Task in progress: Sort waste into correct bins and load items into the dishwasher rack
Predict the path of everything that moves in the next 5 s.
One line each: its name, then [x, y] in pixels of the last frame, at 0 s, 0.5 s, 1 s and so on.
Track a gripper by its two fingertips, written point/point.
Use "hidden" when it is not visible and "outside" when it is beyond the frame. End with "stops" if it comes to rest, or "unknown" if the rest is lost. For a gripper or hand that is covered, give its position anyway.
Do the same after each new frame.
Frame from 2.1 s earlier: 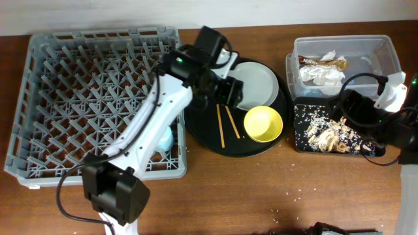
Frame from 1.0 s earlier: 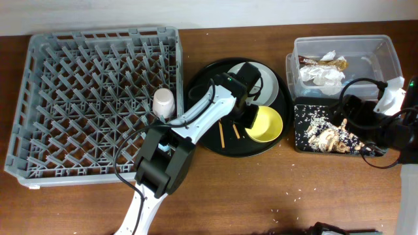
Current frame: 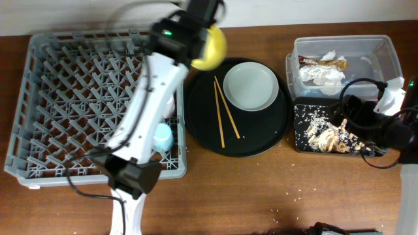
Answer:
yellow bowl: [208, 48] [162, 34] [136, 29] [140, 38] [146, 43] [155, 49] [160, 53] [167, 67] stops
robot's left gripper: [177, 39]/[177, 39] [126, 20]/[126, 20] [129, 33]/[129, 33] [132, 39]/[132, 39] [137, 43]/[137, 43] [148, 47]/[152, 48] [155, 47]/[165, 50] [180, 55]/[191, 62] [219, 75]/[236, 80] [222, 89]/[236, 90] [226, 94]/[237, 94]

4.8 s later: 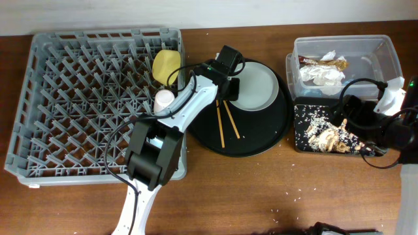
grey plate: [251, 86] [256, 95] [257, 80] [222, 56] [165, 38] [121, 26] [126, 38] [131, 51] [133, 55] stops
robot's left gripper: [223, 91]/[235, 92] [229, 98]/[236, 98] [234, 83]/[234, 83] [169, 18]/[169, 18] [98, 24]/[98, 24] [103, 38]/[103, 38] [115, 35]/[132, 42] [148, 52]/[169, 59] [211, 109]/[233, 116] [220, 120]/[229, 122] [216, 117]/[222, 118]

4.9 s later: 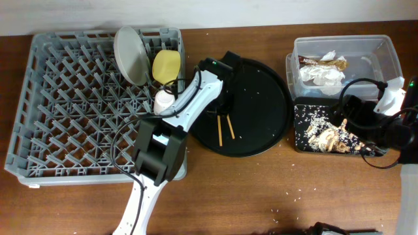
wooden chopstick: [218, 113] [217, 106] [209, 102] [174, 111] [139, 119] [145, 128] hidden hidden [145, 128] stops
wooden chopstick: [225, 106] [233, 108] [240, 109] [240, 109] [240, 109] [240, 109] [240, 109] [240, 109] [240, 109] [240, 110] [235, 104]
robot's left gripper: [216, 115]/[223, 115] [219, 117]/[219, 117] [212, 94]/[212, 94] [166, 76]/[166, 76] [140, 119]/[140, 119] [128, 123]/[144, 123] [196, 91]/[214, 94] [228, 116]/[240, 119] [236, 126]/[245, 129] [234, 126]/[238, 127] [236, 125]/[236, 125]

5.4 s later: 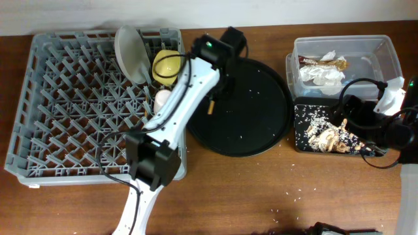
wooden chopstick: [218, 80] [186, 75] [136, 96] [139, 106] [142, 116] [144, 126] stops
robot's left gripper: [213, 98]/[213, 98] [186, 84]/[186, 84] [137, 113]/[137, 113] [131, 131]/[142, 131] [137, 100]/[151, 100] [112, 76]/[153, 77] stops
robot's right gripper: [328, 109]/[358, 128] [328, 109]/[358, 128] [328, 109]/[358, 128] [328, 109]/[358, 128] [328, 109]/[358, 128] [328, 109]/[358, 128] [302, 122]/[338, 123] [293, 131]/[329, 124] [286, 140]/[320, 134] [283, 145]/[315, 140] [283, 145]/[315, 140]

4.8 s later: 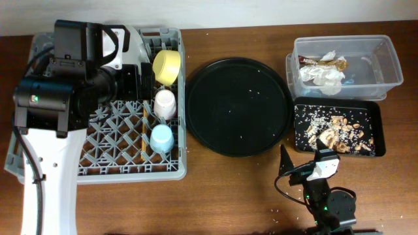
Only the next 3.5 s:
robot's left gripper: [112, 77]/[153, 77] [112, 87]/[153, 87] [94, 73]/[139, 78] [99, 130]/[140, 134] [108, 144]/[145, 148] [112, 147]/[148, 152] stops

